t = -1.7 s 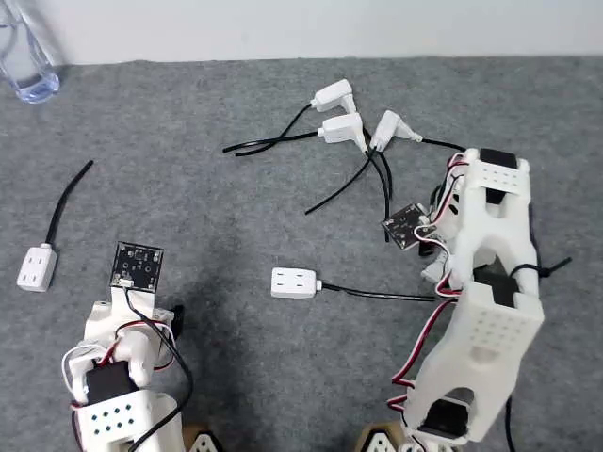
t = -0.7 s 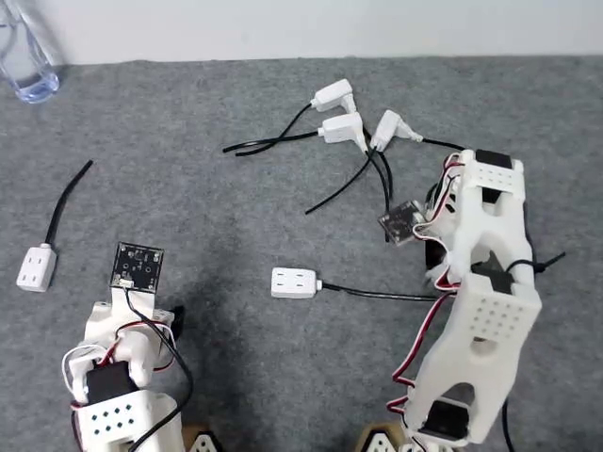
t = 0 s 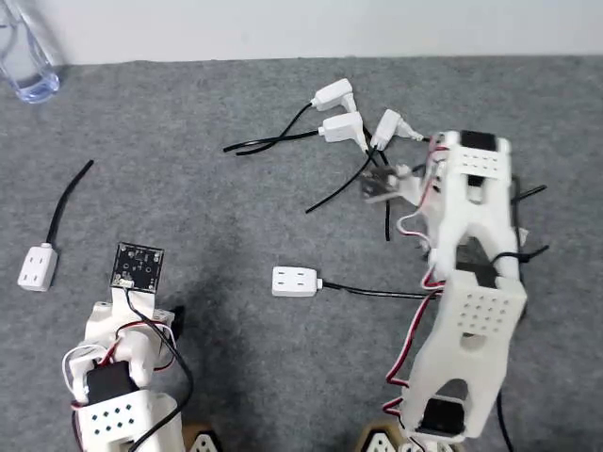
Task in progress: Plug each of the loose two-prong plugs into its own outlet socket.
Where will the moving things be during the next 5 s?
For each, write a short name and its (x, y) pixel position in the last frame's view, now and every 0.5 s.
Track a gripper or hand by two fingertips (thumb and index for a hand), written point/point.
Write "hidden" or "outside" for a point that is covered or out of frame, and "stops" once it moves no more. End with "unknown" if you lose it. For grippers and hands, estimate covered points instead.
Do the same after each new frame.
white two-prong plug: (431, 243) (417, 245) (403, 246) (404, 247) (403, 247) (400, 247) (419, 224) (426, 224) (419, 244) (419, 245) (417, 250)
right gripper: (431, 251)/(431, 234) (421, 249)/(422, 228) (411, 247)/(414, 222) (423, 242)/(428, 218) (417, 247)/(421, 224) (404, 255)/(407, 234) (417, 235)/(422, 216) (424, 234)/(430, 213) (420, 251)/(426, 229) (417, 253)/(423, 229) (417, 258)/(424, 232)

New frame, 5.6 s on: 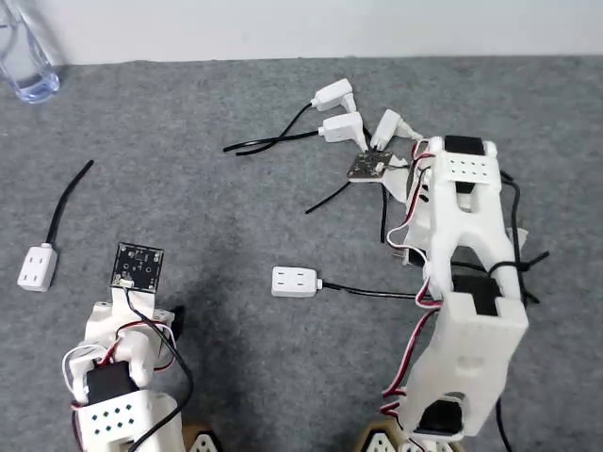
right gripper: (417, 263)/(424, 235) (422, 269)/(426, 241) (422, 272)/(425, 244) (420, 270)/(422, 243) (418, 267)/(421, 242) (414, 264)/(418, 242) (412, 267)/(416, 245) (411, 267)/(415, 247) (411, 268)/(415, 249) (411, 271)/(415, 252) (411, 273)/(415, 254)

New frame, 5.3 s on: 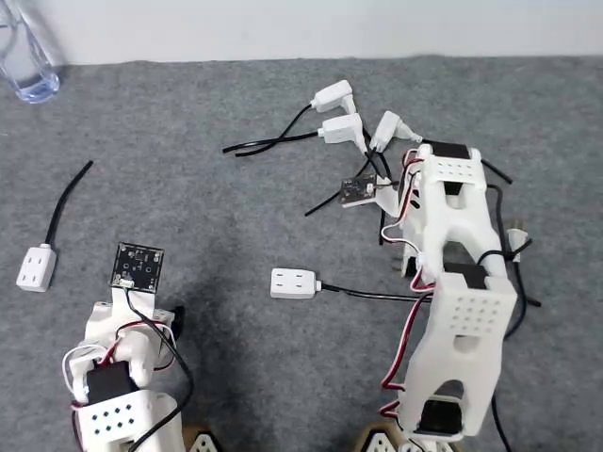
white two-prong plug: (413, 266) (412, 269) (397, 267) (365, 261) (329, 271) (337, 269) (346, 268) (383, 262) (399, 269) stops
left gripper: (162, 307)/(180, 307) (162, 307)/(180, 307) (184, 292)/(216, 296) (232, 253)/(284, 261) (252, 250)/(304, 257) (252, 252)/(304, 259) stops
right gripper: (411, 274)/(415, 256) (410, 278)/(414, 260) (396, 276)/(399, 258) (364, 269)/(367, 251) (328, 280)/(331, 261) (336, 279)/(339, 260) (345, 278)/(348, 258) (382, 272)/(384, 252) (399, 279)/(401, 260) stops

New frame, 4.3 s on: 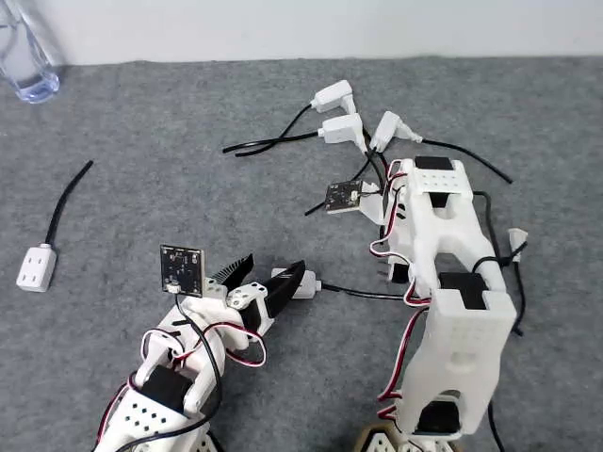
white two-prong plug: (399, 268) (399, 269) (399, 268) (370, 270) (335, 275) (308, 277) (298, 275) (299, 270) (299, 265) (302, 260) (295, 256)
left gripper: (252, 255)/(302, 263) (252, 255)/(302, 263) (251, 257)/(302, 264) (251, 258)/(302, 265) (250, 258)/(301, 265) (248, 257)/(299, 266) (248, 258)/(298, 268) (248, 259)/(298, 269) (248, 261)/(299, 271) (173, 260)/(220, 249) (109, 262)/(152, 233)
right gripper: (399, 279)/(401, 259) (399, 279)/(401, 260) (399, 278)/(401, 258) (370, 281)/(372, 261) (334, 285)/(337, 265) (309, 286)/(310, 267) (299, 285)/(300, 264) (300, 280)/(301, 259) (300, 276)/(301, 254) (302, 272)/(304, 250) (295, 268)/(297, 246)

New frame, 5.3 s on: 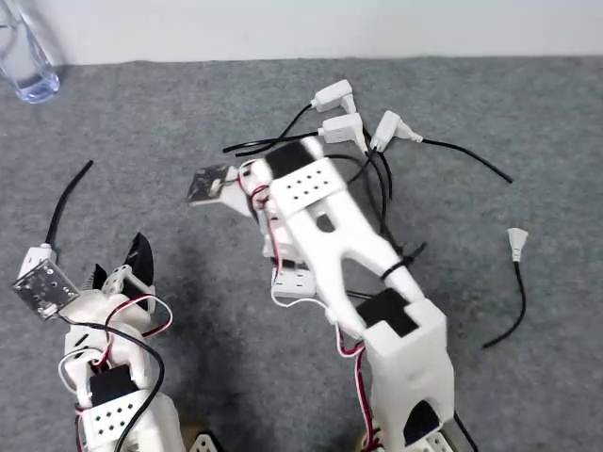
white two-prong plug: (283, 254) (277, 264) (278, 268) (279, 270) (279, 270) (277, 270) (272, 271) (269, 272) (268, 273) (264, 279) (273, 280)
right gripper: (284, 266)/(284, 244) (277, 275)/(278, 253) (278, 279)/(279, 258) (278, 280)/(280, 260) (278, 279)/(280, 259) (276, 279)/(278, 259) (270, 281)/(273, 261) (268, 283)/(270, 262) (266, 286)/(269, 262) (262, 298)/(267, 264) (272, 308)/(277, 263)

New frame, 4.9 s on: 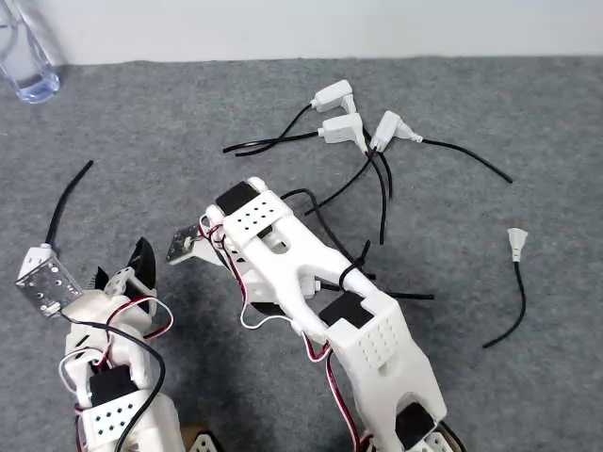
white two-prong plug: (271, 282) (277, 275) (286, 272) (307, 283) (405, 211) (410, 131) (373, 117) (361, 119) (374, 121) (379, 121) hidden
white outlet socket: (294, 282) (295, 280) (299, 278) (315, 274) (412, 194) (418, 114) (381, 100) (370, 104) (385, 105) (396, 102) hidden
right gripper: (270, 310)/(276, 264) (278, 302)/(281, 263) (287, 297)/(289, 261) (299, 301)/(307, 259) (397, 211)/(414, 180) (404, 123)/(425, 95) (369, 108)/(385, 84) (355, 107)/(372, 89) (359, 93)/(388, 84) (368, 66)/(399, 57) (380, 25)/(416, 10)
human hand: outside outside outside outside outside outside (424, 444)/(410, 392) (399, 444)/(376, 380) (443, 450)/(413, 404) (514, 448)/(454, 361) (551, 438)/(476, 334)

